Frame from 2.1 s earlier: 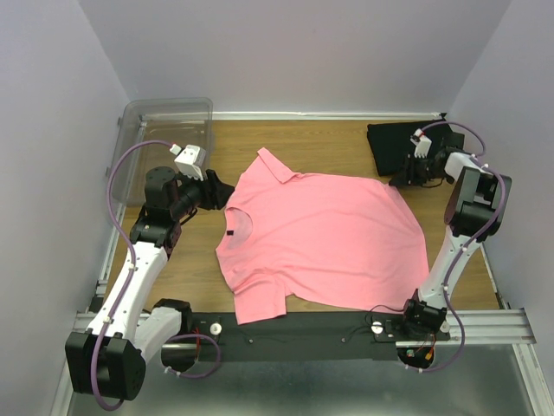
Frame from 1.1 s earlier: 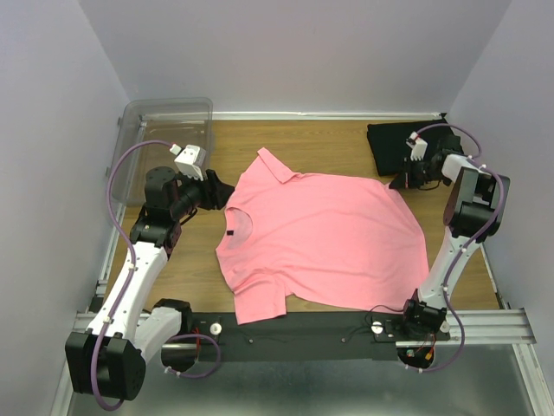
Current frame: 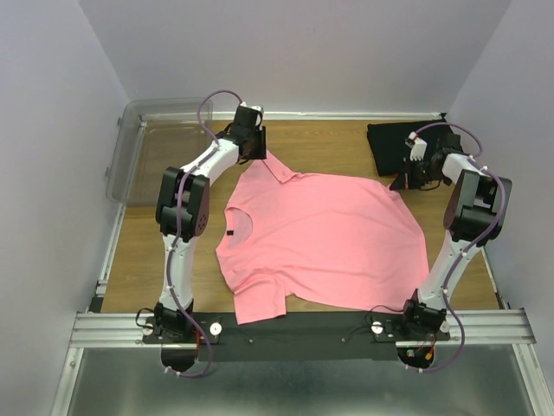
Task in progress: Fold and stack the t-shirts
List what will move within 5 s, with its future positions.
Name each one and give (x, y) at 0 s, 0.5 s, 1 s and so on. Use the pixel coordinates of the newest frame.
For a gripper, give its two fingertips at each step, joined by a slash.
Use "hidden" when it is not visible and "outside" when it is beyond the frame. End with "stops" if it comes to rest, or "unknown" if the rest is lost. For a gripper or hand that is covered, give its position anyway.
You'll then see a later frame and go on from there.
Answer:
pink t-shirt: (319, 238) (319, 238) (319, 238) (319, 238) (319, 238) (319, 238) (319, 238) (317, 232) (317, 211) (344, 119) (236, 197)
robot's left gripper: (255, 155)/(264, 155) (251, 150)/(257, 150) (256, 152)/(261, 152) (250, 153)/(255, 152) (253, 152)/(259, 151) (257, 151)/(262, 149) (261, 151)/(261, 151) (262, 138)/(262, 138) (257, 108)/(257, 108) (217, 36)/(217, 36) outside
robot's right gripper: (390, 188)/(390, 188) (390, 188)/(390, 188) (390, 188)/(390, 188) (390, 188)/(390, 188) (390, 188)/(390, 188) (390, 188)/(390, 188) (390, 188)/(390, 188) (392, 185)/(392, 185) (408, 155)/(408, 155) (481, 66)/(481, 66) outside

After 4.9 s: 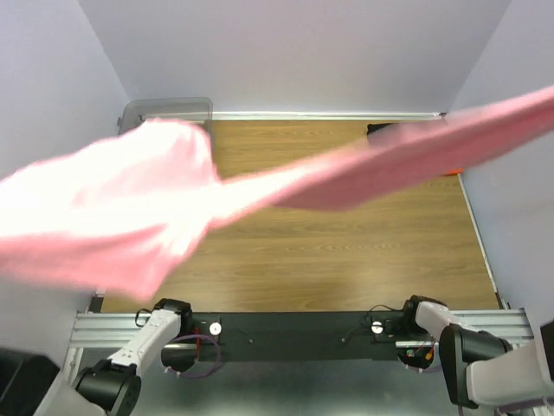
pink t-shirt: (221, 191) (316, 221) (318, 167) (311, 168) (299, 206) (331, 238) (327, 249) (304, 250) (304, 242) stops
robot's left gripper: outside (191, 32)/(191, 32) (147, 46)/(147, 46) (128, 59)/(128, 59) (79, 92)/(79, 92) outside (157, 93)/(157, 93) (238, 127)/(238, 127) (248, 123)/(248, 123) (241, 124)/(241, 124) (240, 128)/(240, 128)
robot's right gripper: outside (532, 49)/(532, 49) (528, 63)/(528, 63) (544, 62)/(544, 62) outside outside (513, 89)/(513, 89) (398, 175)/(398, 175) (391, 174)/(391, 174) (395, 171)/(395, 171) (403, 173)/(403, 173)

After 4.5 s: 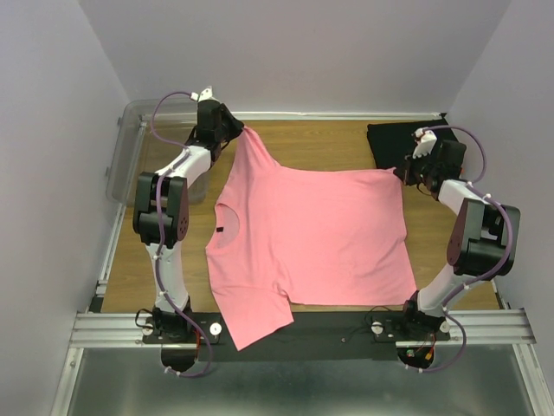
robot's left gripper: (241, 124)/(241, 124) (240, 128)/(240, 128) (238, 130)/(238, 130) (239, 131)/(239, 131) (239, 130)/(239, 130) (238, 136)/(238, 136) (238, 140)/(238, 140) (237, 146)/(237, 146) (235, 152)/(235, 152) (234, 154)/(234, 154) (233, 158)/(233, 158)
robot's right gripper: (395, 171)/(395, 171) (403, 173)/(403, 173) (404, 177)/(404, 177) (408, 178)/(408, 178) (412, 179)/(412, 179) (409, 181)/(409, 181) stops

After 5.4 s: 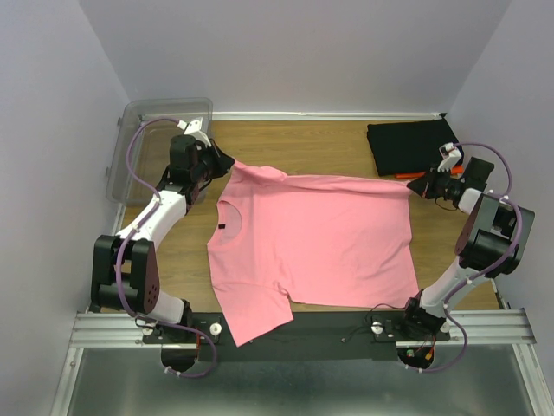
robot's left gripper: (233, 159)/(233, 159) (233, 161)/(233, 161) (232, 164)/(232, 164) (231, 168)/(231, 168) (232, 176)/(232, 176) (232, 176)/(232, 176) (232, 176)/(232, 176) (233, 176)/(233, 176) (233, 176)/(233, 176) (233, 178)/(233, 178) (234, 185)/(234, 185)
robot's right gripper: (408, 185)/(408, 185) (408, 185)/(408, 185) (408, 186)/(408, 186) (407, 187)/(407, 187) (408, 194)/(416, 193) (407, 194)/(416, 193) (405, 192)/(412, 193) (406, 194)/(406, 194) (408, 193)/(408, 193) (406, 205)/(406, 205) (408, 213)/(419, 209)

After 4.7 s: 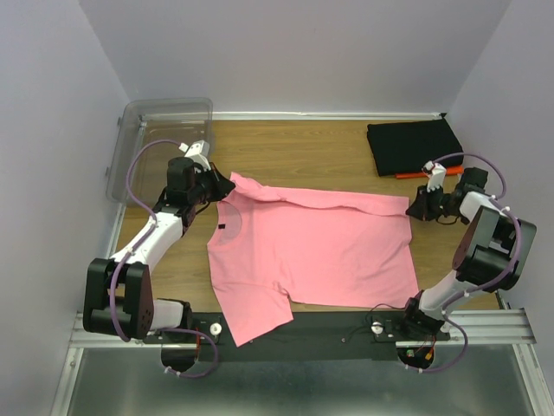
robot's left gripper: (234, 183)/(234, 183) (234, 186)/(234, 186) (233, 189)/(233, 189) (234, 193)/(234, 193) (241, 202)/(241, 202) (245, 205)/(245, 205) (239, 219)/(253, 216) (198, 179)/(224, 179) (186, 185)/(215, 186) stops
robot's right gripper: (406, 212)/(409, 211) (407, 209)/(418, 205) (404, 209)/(414, 206) (402, 208)/(412, 205) (400, 209)/(410, 205) (400, 208)/(410, 204) (383, 200)/(392, 194) (287, 218)/(287, 206) (269, 203)/(272, 192) (267, 204)/(267, 202) (278, 217)/(278, 216)

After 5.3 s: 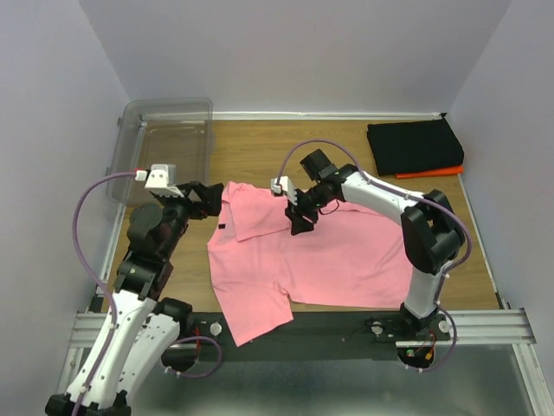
pink t-shirt: (306, 252) (306, 252) (306, 252) (306, 252) (306, 252) (306, 252) (306, 252) (312, 248) (319, 242) (322, 238) (323, 237)
robot's left gripper: (194, 183)/(222, 184) (223, 181)/(243, 179) (226, 181)/(239, 179) (230, 184)/(234, 183) (233, 184)/(233, 184) (233, 184)/(233, 184) (234, 183)/(234, 183) (232, 182)/(232, 182) (233, 178)/(233, 178) (231, 169)/(240, 168) (223, 141)/(247, 139)
robot's right gripper: (292, 233)/(292, 221) (396, 193)/(408, 192) (409, 197)/(419, 199) (407, 199)/(417, 201) (411, 195)/(421, 198) (406, 199)/(413, 202) (405, 202)/(405, 203) (412, 192)/(412, 192) (415, 191)/(415, 191) (420, 183)/(424, 184) (418, 185)/(428, 181)

